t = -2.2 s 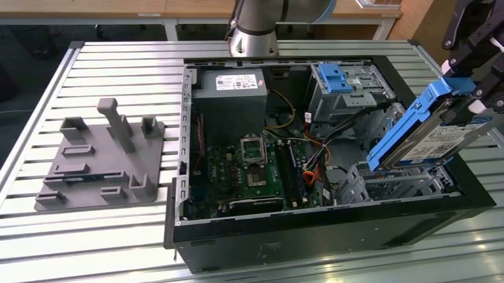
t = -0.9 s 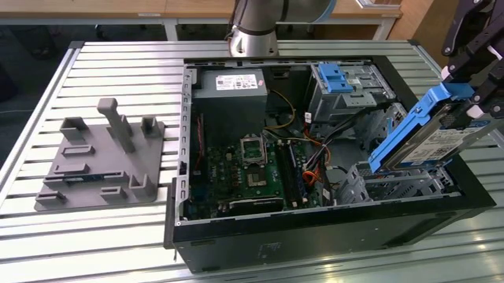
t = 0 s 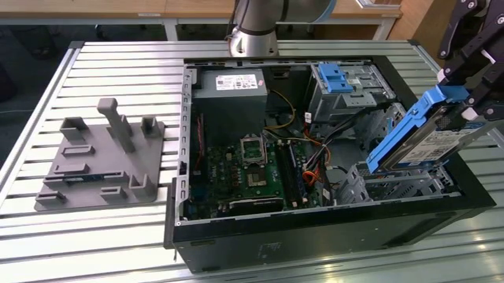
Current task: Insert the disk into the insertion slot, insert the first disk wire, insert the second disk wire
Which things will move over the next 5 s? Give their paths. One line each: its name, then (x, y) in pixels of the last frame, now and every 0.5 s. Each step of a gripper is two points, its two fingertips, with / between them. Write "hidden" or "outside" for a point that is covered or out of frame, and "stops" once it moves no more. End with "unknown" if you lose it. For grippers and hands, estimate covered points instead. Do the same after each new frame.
hard disk in blue caddy: (437, 131) (435, 130) (432, 130) (431, 130) (429, 131) (427, 132) (426, 133) (425, 134) (424, 135) (422, 137) (420, 140)
black robot gripper: (430, 108)/(446, 129) (428, 107)/(443, 128) (425, 107)/(441, 129) (422, 108)/(438, 130) (420, 110)/(435, 131) (419, 111)/(434, 133) (417, 112)/(433, 134) (416, 113)/(432, 135) (415, 115)/(431, 136) (414, 117)/(429, 138) (412, 120)/(428, 141)

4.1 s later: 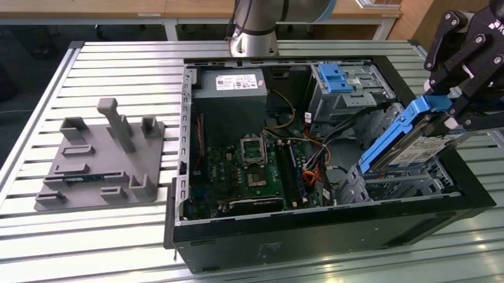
hard disk in blue caddy: (424, 135) (422, 138) (420, 140) (418, 143) (417, 145) (414, 148) (411, 151) (408, 156) (402, 161) (389, 176) (370, 197)
black robot gripper: (415, 115)/(431, 136) (413, 117)/(429, 139) (412, 120)/(427, 141) (410, 123)/(425, 143) (409, 125)/(424, 146) (407, 128)/(422, 148) (404, 132)/(419, 152) (401, 136)/(416, 157) (397, 134)/(414, 162) (396, 131)/(415, 165) (396, 129)/(417, 167)

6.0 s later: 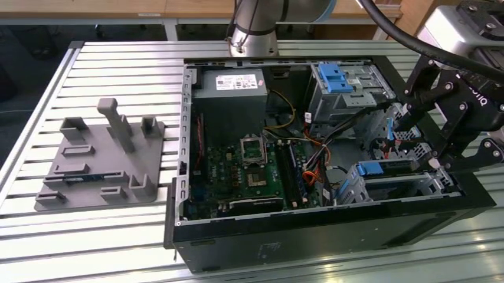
black robot gripper: (396, 129)/(417, 167) (395, 126)/(414, 163) (393, 124)/(412, 159) (391, 121)/(409, 155) (394, 121)/(413, 154) (397, 120)/(416, 153) (397, 118)/(416, 148) (397, 117)/(416, 146) (400, 117)/(419, 146) (403, 118)/(419, 147) (405, 121)/(419, 148)

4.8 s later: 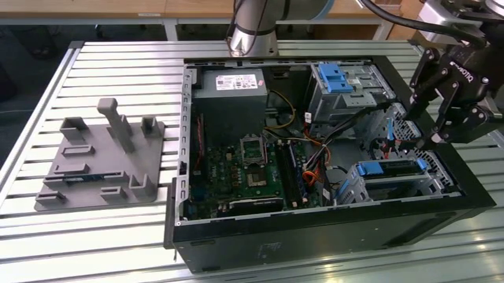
black robot gripper: (405, 119)/(419, 148) (406, 124)/(418, 149) (407, 127)/(417, 150) (406, 130)/(415, 151) (404, 129)/(413, 149) (402, 129)/(411, 148) (403, 131)/(410, 149) (403, 133)/(409, 149) stops

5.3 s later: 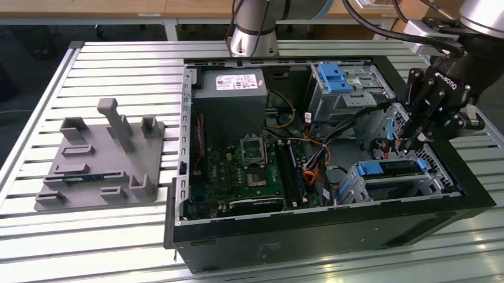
black robot gripper: (402, 136)/(406, 149) (401, 136)/(405, 149) (400, 138)/(404, 148) (400, 141)/(403, 148) (400, 144)/(401, 148) stops

